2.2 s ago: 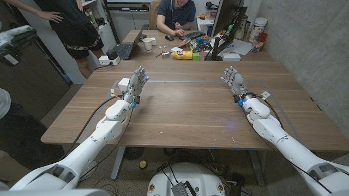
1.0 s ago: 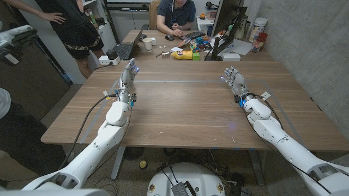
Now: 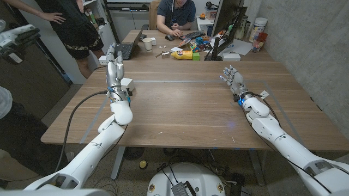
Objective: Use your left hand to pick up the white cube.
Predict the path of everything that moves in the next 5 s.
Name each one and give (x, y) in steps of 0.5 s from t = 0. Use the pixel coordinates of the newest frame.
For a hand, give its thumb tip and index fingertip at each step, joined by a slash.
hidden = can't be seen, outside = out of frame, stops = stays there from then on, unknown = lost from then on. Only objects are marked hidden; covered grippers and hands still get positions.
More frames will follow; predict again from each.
left robot hand: (120, 52)/(115, 43) (121, 50)/(115, 39) (122, 48)/(116, 34) (121, 46)/(116, 30) (115, 47)/(108, 30) (118, 50)/(111, 35) (125, 56)/(117, 40) (131, 64)/(122, 45) (134, 69)/(125, 50) (135, 75)/(128, 58) (134, 78)/(128, 64)

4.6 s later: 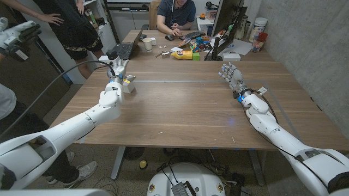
white cube: (127, 85) (127, 85) (127, 85) (126, 86) (126, 86) (125, 86) (125, 87) (125, 86) (124, 84) (124, 81) (123, 76)
left robot hand: (135, 77)/(128, 60) (134, 79)/(129, 65) (133, 80)/(129, 70) (132, 80)/(130, 73) (132, 81)/(130, 75) (131, 83)/(129, 77) (131, 84)/(129, 78) (131, 84)/(129, 78) (131, 82)/(129, 76) (130, 79)/(130, 73) (129, 75)/(129, 69)
operator's gloved hand: (39, 32)/(36, 22) (39, 31)/(36, 22) (38, 29)/(35, 20) (36, 27)/(31, 17) (35, 26)/(31, 16) (35, 25)/(30, 16) (34, 25)/(29, 15) stops

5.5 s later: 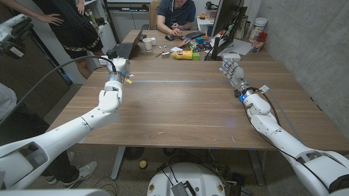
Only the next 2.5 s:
white cube: (122, 71) (123, 68) (123, 66) (123, 64) (123, 62) (122, 60)
left robot hand: (128, 70)/(128, 63) (129, 66)/(129, 59) (129, 64)/(129, 56) (129, 62)/(129, 52) (129, 59)/(127, 49) (128, 57)/(127, 47)

